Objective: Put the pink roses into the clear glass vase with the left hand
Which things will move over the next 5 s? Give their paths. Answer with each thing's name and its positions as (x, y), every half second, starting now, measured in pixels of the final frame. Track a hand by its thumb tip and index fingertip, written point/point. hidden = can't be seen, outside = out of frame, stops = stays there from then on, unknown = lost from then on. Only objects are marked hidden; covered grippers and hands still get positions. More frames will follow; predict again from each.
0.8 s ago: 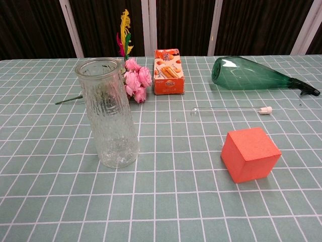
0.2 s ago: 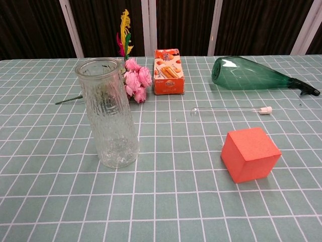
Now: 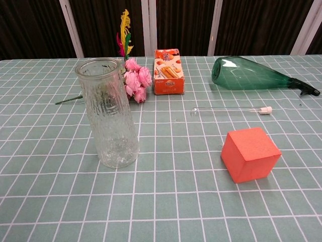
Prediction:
pink rose bouquet: (116, 85) (116, 85) (116, 85) (116, 85) (116, 85) (116, 85) (115, 85) (115, 84) (114, 78) (80, 26) (44, 13)
left robot hand: outside outside (11, 79)/(23, 35) (60, 91)/(69, 51) (91, 97)/(101, 64) (104, 102)/(113, 73) (109, 103)/(115, 81) (110, 98)/(115, 84) (109, 88)/(115, 80) (72, 28)/(75, 20) outside

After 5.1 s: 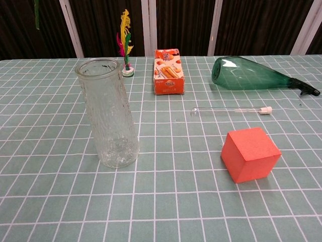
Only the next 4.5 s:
pink rose bouquet: (37, 13) (92, 17) (99, 24) (94, 30) (94, 37) (98, 33) (67, 33) (93, 39) (104, 39) (104, 39)
clear glass vase: (108, 112) (108, 112) (108, 112) (108, 113) (106, 113) (107, 108) (98, 107) (106, 111) (109, 112) (109, 112)
left robot hand: outside outside outside outside (82, 32)/(80, 24) (75, 50)/(80, 37) (47, 53)/(50, 36) (49, 39)/(58, 29) (46, 22)/(53, 12) outside

